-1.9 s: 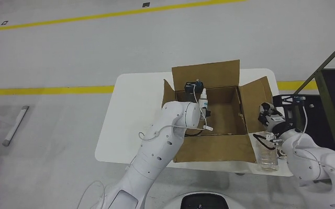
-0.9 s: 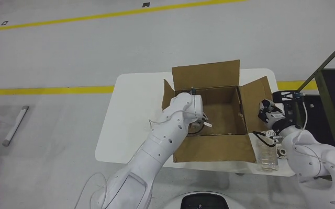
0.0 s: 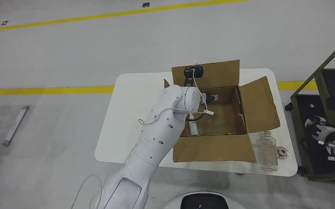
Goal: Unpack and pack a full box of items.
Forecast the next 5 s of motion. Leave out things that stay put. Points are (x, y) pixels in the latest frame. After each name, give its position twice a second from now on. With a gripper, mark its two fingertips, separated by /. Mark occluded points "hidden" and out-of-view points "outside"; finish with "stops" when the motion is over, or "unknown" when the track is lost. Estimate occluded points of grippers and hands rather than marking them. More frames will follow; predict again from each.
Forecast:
clear plastic bottle: (267, 151) (267, 151) (267, 151) (279, 139) (298, 119) (297, 100) (227, 97) (208, 114) (205, 118) (208, 119) (208, 119)
robot's left gripper: (188, 97)/(219, 98) (179, 93)/(211, 94) (176, 91)/(208, 90) (177, 91)/(209, 90) (178, 90)/(210, 89) (165, 80)/(197, 74) (145, 80)/(175, 69) (139, 87)/(168, 74) (147, 87)/(177, 76) (150, 85)/(180, 75) (156, 85)/(187, 75)
robot's right gripper: (305, 121)/(306, 121) (269, 145)/(288, 147) (254, 146)/(286, 152) (251, 145)/(273, 149) (266, 129)/(278, 133) (303, 85)/(312, 87) (213, 93)/(223, 93) (200, 113)/(210, 112) (192, 115)/(214, 112) (202, 98)/(227, 94) (317, 115)/(317, 115)

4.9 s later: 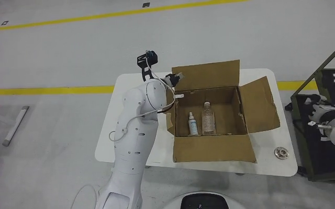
round metal flange: (281, 153) (281, 153) (281, 153) (281, 153) (281, 153) (281, 153) (281, 152) (297, 116) (278, 102) (232, 108) (226, 117)
robot's left gripper: (154, 85)/(184, 75) (161, 84)/(192, 76) (159, 84)/(190, 75) (159, 84)/(190, 75) (159, 84)/(190, 75) (159, 84)/(190, 75) (159, 84)/(190, 75) (159, 84)/(190, 75) (153, 85)/(183, 74) (142, 89)/(172, 76) (142, 89)/(172, 76)
robot's right gripper: (304, 99)/(307, 100) (299, 153)/(300, 153) (278, 154)/(313, 152) (274, 154)/(310, 150) (280, 154)/(295, 152) (277, 155)/(292, 152) (279, 154)/(286, 153) (297, 122)/(301, 122) (265, 95)/(269, 95) (231, 110)/(234, 109) (223, 118)/(227, 117)

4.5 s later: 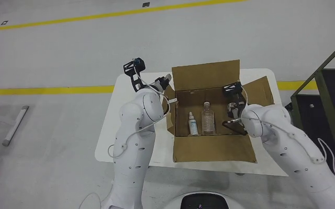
round metal flange: (232, 108) (226, 117) (221, 124) stops
robot's left gripper: (142, 89)/(172, 76) (142, 89)/(172, 76) (142, 89)/(172, 76) (142, 89)/(172, 76) (142, 89)/(172, 76) (142, 89)/(172, 76) (135, 92)/(163, 78) (150, 102)/(155, 100) (182, 104)/(182, 104) (190, 109)/(190, 109) (184, 108)/(190, 107)
robot's right gripper: (231, 110)/(234, 109) (223, 118)/(227, 117) (210, 114)/(236, 107) (290, 71)/(317, 78) (307, 92)/(307, 92) (279, 101)/(279, 101) (234, 108)/(234, 108) (243, 97)/(243, 97) (264, 72)/(264, 72) (249, 62)/(249, 62) (239, 61)/(239, 61)

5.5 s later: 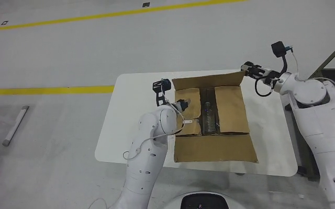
robot's left gripper: (167, 106)/(192, 101) (147, 107)/(176, 101) (147, 107)/(177, 101) (142, 113)/(173, 121) (143, 114)/(173, 122) (132, 134)/(159, 150) (155, 138)/(177, 162) (155, 117)/(180, 139) (151, 108)/(178, 124) (149, 109)/(176, 123) (137, 123)/(164, 135)
robot's right gripper: (240, 66)/(240, 66) (238, 79)/(238, 79) (231, 93)/(231, 93) (230, 95)/(230, 95) (230, 97)/(230, 97) (229, 98)/(229, 98) (227, 99)/(228, 99) (233, 88)/(233, 88) (257, 68)/(257, 68) (225, 92)/(225, 92) (220, 98)/(220, 98)

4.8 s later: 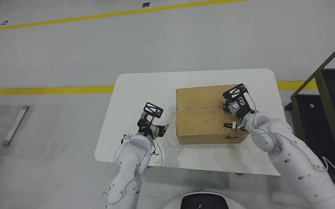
robot's left gripper: (143, 113)/(170, 127) (140, 127)/(166, 140) (141, 129)/(167, 141) (145, 118)/(169, 129) (145, 111)/(171, 117) (145, 104)/(172, 110) (144, 100)/(171, 106) (138, 116)/(164, 125) (148, 117)/(173, 130) (153, 116)/(176, 130) (155, 104)/(180, 115)

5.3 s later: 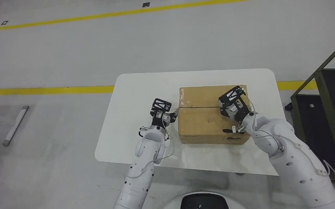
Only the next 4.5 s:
robot's left gripper: (154, 100)/(181, 110) (153, 96)/(181, 105) (158, 86)/(187, 96) (168, 82)/(197, 95) (193, 81)/(221, 100) (219, 85)/(245, 110) (178, 77)/(210, 93) (122, 99)/(145, 102) (128, 103)/(129, 103) (112, 104)/(144, 107)
robot's right gripper: (217, 100)/(217, 100) (217, 102)/(217, 102) (219, 103)/(220, 102) (227, 96)/(228, 96) (269, 77)/(269, 77) (294, 85)/(294, 85) (275, 83)/(305, 82) (219, 91)/(233, 85) (199, 91)/(199, 91) (193, 90)/(193, 90)

